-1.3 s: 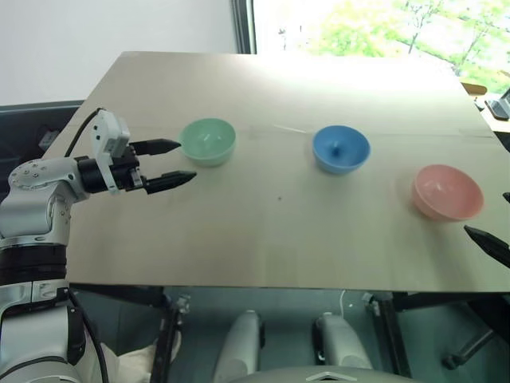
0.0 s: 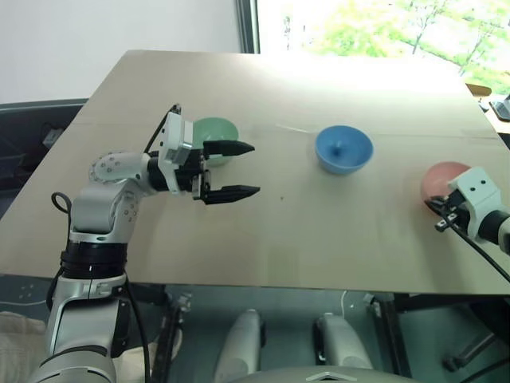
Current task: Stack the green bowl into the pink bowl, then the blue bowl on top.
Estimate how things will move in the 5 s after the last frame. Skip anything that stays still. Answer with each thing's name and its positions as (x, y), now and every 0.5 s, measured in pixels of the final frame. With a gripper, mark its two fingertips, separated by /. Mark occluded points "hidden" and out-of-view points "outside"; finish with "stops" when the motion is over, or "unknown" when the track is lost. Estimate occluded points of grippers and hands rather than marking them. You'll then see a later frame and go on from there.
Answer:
pink bowl: (452, 190) (359, 199) (349, 194) (357, 185) (351, 184) (352, 184) (352, 184) (353, 184) (357, 184) (356, 185) (349, 184)
green bowl: (211, 141) (211, 141) (211, 141) (211, 141) (206, 142) (205, 140) (207, 139) (208, 135) (247, 124) (332, 140) (364, 169)
blue bowl: (343, 150) (343, 150) (344, 149) (344, 143) (338, 139) (340, 138) (341, 137) (343, 137) (347, 138) (346, 139) (338, 140)
left gripper: (255, 148)/(261, 188) (254, 151)/(259, 190) (253, 151)/(259, 190) (252, 151)/(259, 189) (244, 154)/(256, 187) (202, 147)/(226, 175) (200, 142)/(220, 165) (210, 141)/(221, 156) (251, 146)/(255, 151) (324, 163)/(326, 170) (349, 187)/(344, 196)
right gripper: (430, 198)/(424, 201) (342, 218)/(338, 223) (333, 214)/(329, 219) (341, 205)/(333, 222) (348, 132)/(326, 161) (290, 110)/(271, 149) (312, 124)/(291, 162) (352, 140)/(326, 174) (386, 154)/(355, 184) (443, 187)/(402, 214) (472, 209)/(424, 234)

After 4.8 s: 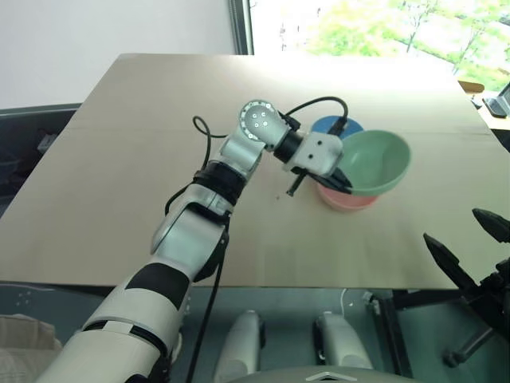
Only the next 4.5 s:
pink bowl: (349, 184) (349, 184) (353, 185) (357, 187) stops
green bowl: (372, 163) (352, 179) (354, 180) (359, 181) (359, 184) stops
blue bowl: (337, 140) (339, 140) (341, 140) (347, 140) (347, 135) (346, 124) (356, 129) (361, 163) (360, 183) (361, 184)
left gripper: (351, 186)/(351, 192) (344, 189)/(333, 202) (312, 120)/(305, 150) (334, 134)/(323, 151) (337, 143)/(328, 152) (330, 146)/(327, 151) (332, 153)/(329, 159) (348, 153)/(335, 175) (296, 161)/(291, 191) (235, 183)/(243, 207)
right gripper: (472, 210)/(423, 234) (473, 207)/(425, 235) (449, 189)/(406, 219) (432, 181)/(390, 211) (430, 184)/(389, 213) (430, 183)/(389, 211) (445, 196)/(403, 224) (455, 207)/(412, 235) (454, 208)/(416, 239) (456, 206)/(424, 239)

